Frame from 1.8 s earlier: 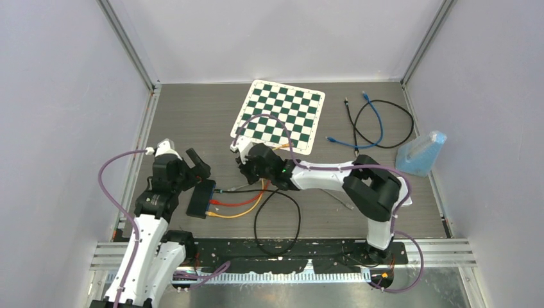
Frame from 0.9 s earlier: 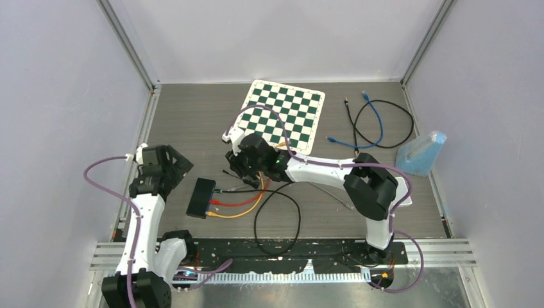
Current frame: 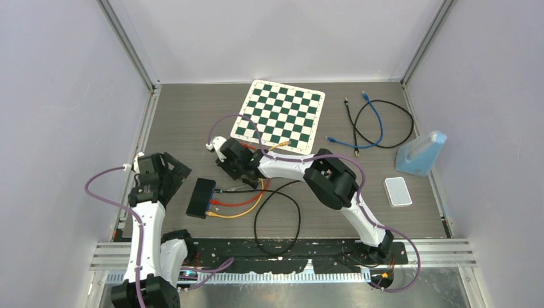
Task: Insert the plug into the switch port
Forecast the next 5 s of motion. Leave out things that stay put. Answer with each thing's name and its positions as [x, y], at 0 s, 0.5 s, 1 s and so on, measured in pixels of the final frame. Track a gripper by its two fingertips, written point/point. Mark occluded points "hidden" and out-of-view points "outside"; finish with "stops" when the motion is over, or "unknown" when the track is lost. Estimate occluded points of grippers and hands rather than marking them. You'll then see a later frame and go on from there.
robot's left gripper: [173, 191]/[188, 171] [176, 192]/[190, 172] [175, 206]/[187, 183] [181, 205]/[198, 186] [182, 204]/[198, 183] [171, 198]/[184, 175] [174, 199]/[186, 178] [184, 193]/[195, 173] [203, 178]/[213, 165] [224, 174]/[231, 167] [232, 175]/[237, 169]

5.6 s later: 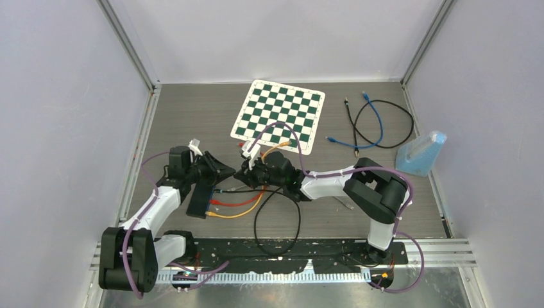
black network switch: [201, 197] [201, 197] [201, 197] [201, 197] [201, 197] [201, 197] [201, 197] [201, 197] [203, 186] [206, 172] [206, 172]
black power adapter with cord and plug: [253, 180] [255, 180] [254, 180] [254, 180] [253, 180] [254, 177] [254, 174] [255, 172] [260, 169] [265, 165] [275, 169]
robot's left gripper: [233, 173]/[234, 170] [233, 172]/[233, 171] [232, 172]/[233, 172] [232, 172]/[232, 172] [231, 172]/[231, 171] [213, 184]/[223, 169] [187, 205]/[200, 185] [189, 221]/[199, 197] [184, 203]/[195, 182] [180, 166]/[197, 149] [182, 153]/[205, 155]
robot's right gripper: [235, 175]/[235, 174] [239, 179]/[241, 176] [237, 178]/[238, 175] [234, 180]/[236, 176] [234, 178]/[235, 177] [241, 176]/[241, 175] [248, 173]/[248, 172] [254, 173]/[255, 172] [261, 165]/[261, 164] [273, 161]/[273, 160] [283, 163]/[283, 162]

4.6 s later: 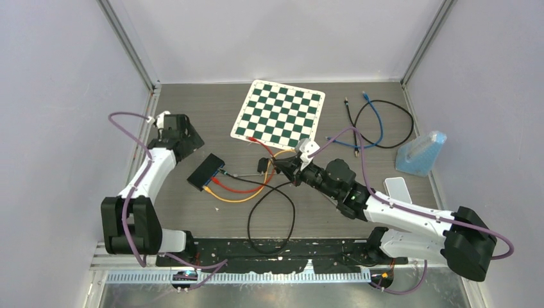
black network switch: [206, 172] [206, 172] [206, 172] [206, 172] [208, 171] [212, 170] [216, 167] [221, 158] [228, 162] [226, 167] [226, 168]
black power adapter with cord and plug: [265, 165] [278, 170] [292, 175] [299, 178] [300, 178] [303, 178] [306, 178] [316, 178] [339, 181] [333, 180] [325, 173]
red ethernet cable: [252, 172] [252, 172] [252, 172] [252, 172] [254, 174] [256, 177] [257, 180] [257, 183] [259, 194] stops
black ethernet cable: [269, 208] [269, 208] [269, 208] [269, 208] [270, 209] [271, 211] [273, 212] [272, 211] [266, 226] stops
gray ethernet cable: [298, 185] [298, 185] [298, 185] [298, 185] [298, 185] [299, 186] [300, 187] [300, 187] [304, 193] stops
robot's left gripper: [177, 158]/[197, 144] [189, 153]/[209, 160] [200, 158]/[215, 170] [202, 159]/[217, 172] [205, 161]/[216, 172] [212, 162]/[221, 173] [221, 156]/[225, 171] [228, 145]/[228, 160] [237, 155]/[233, 170] [236, 158]/[230, 179] [232, 142]/[233, 167]
robot's right gripper: [276, 161]/[276, 160] [286, 162]/[287, 161] [296, 161]/[296, 160] [299, 159]/[299, 159] [300, 159]/[301, 159] [302, 160]/[302, 159] [307, 156]/[308, 156] [320, 147]/[321, 146] [337, 139]/[338, 139] [342, 143]/[343, 143] [338, 144]/[339, 144]

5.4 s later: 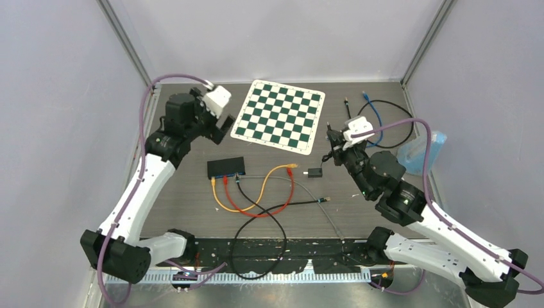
robot's left gripper: [204, 109]/[226, 126] [200, 134]/[225, 135] [186, 161]/[207, 154] [194, 166]/[210, 158] [201, 167]/[214, 161] [205, 167]/[215, 162] [206, 164]/[214, 160] [205, 164]/[214, 160] [204, 163]/[212, 160] stops
robot's right gripper: [329, 130]/[329, 130] [302, 117]/[303, 117] [270, 157]/[270, 156] [256, 167]/[256, 167] [256, 170]/[256, 169] [251, 165]/[251, 164] [250, 167]/[250, 166] [248, 167]/[248, 166] [246, 167]/[246, 167] stops

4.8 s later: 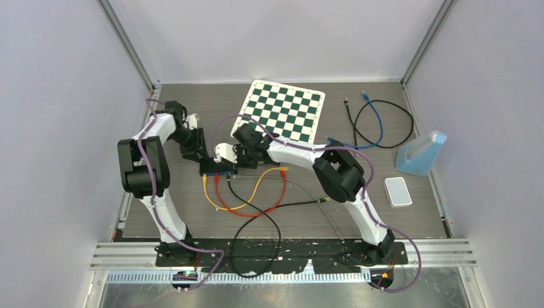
black network switch: [218, 166] [218, 166] [218, 166] [218, 166] [218, 166] [218, 166] [210, 165] [205, 171] stops
black power adapter with cord and plug: hidden hidden hidden [280, 157] [280, 157] [280, 157] [273, 162] [269, 165] stops
yellow ethernet cable: [244, 189] [244, 189] [244, 189] [244, 189] [244, 189] [244, 189] [232, 190] [228, 194] stops
red ethernet cable: [251, 197] [251, 197] [251, 197] [251, 197] [251, 197] [251, 197] [239, 202] [238, 208] stops
robot's left gripper: [202, 161]/[210, 158] [202, 161]/[210, 159] [202, 163]/[210, 160] [202, 162]/[209, 160] [203, 162]/[209, 160] [203, 162]/[210, 160] [196, 156]/[206, 152] [188, 153]/[201, 147] [227, 153]/[240, 152] [231, 165]/[243, 163] [219, 160]/[232, 159]
robot's right gripper: [242, 167]/[242, 166] [242, 167]/[242, 166] [240, 166]/[240, 165] [240, 165]/[240, 165] [239, 165]/[239, 165] [239, 165]/[239, 165] [233, 169]/[234, 167] [222, 171]/[227, 154] [248, 167]/[258, 147] [274, 164]/[288, 148] [277, 165]/[292, 149]

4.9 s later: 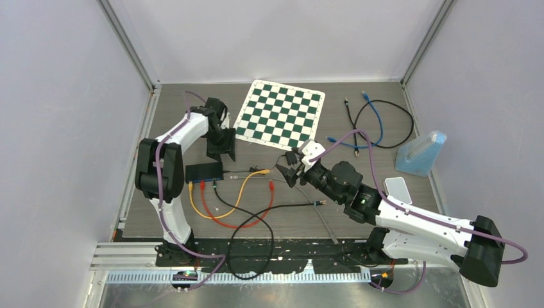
black network switch: [204, 172] [204, 172] [204, 172] [204, 172] [204, 172] [204, 172] [204, 172] [204, 172] [204, 172] [197, 164] [178, 154]
black power adapter with cord and plug: [269, 165] [269, 165] [269, 165] [269, 165] [269, 165] [269, 165] [269, 165] [269, 165] [269, 165] [261, 158] [240, 151]
yellow ethernet cable: [228, 195] [228, 195] [228, 195] [228, 195] [228, 195] [228, 195] [228, 195] [228, 194] [229, 194] [226, 185] [210, 172]
red ethernet cable: [238, 209] [238, 209] [238, 209] [238, 209] [238, 209] [238, 209] [238, 209] [238, 209] [239, 208] [236, 196] [220, 180]
black ethernet cable: [258, 231] [258, 231] [258, 231] [258, 231] [258, 231] [258, 231] [258, 231] [258, 231] [258, 231] [254, 221] [239, 202]
robot's left gripper: [221, 160]/[234, 159] [206, 162]/[222, 163] [214, 171]/[227, 171] [224, 177]/[232, 175] [222, 176]/[229, 174] [223, 177]/[229, 175] [224, 178]/[230, 176] [222, 180]/[230, 177] [220, 180]/[226, 177] [211, 168]/[216, 164] [192, 156]/[198, 152]
robot's right gripper: [277, 165]/[291, 149] [279, 164]/[295, 148] [279, 164]/[294, 149] [281, 164]/[296, 148] [282, 163]/[298, 148] [282, 163]/[298, 148] [282, 163]/[298, 148] [282, 163]/[298, 148] [284, 162]/[300, 147] [285, 162]/[300, 147] [288, 162]/[304, 148]

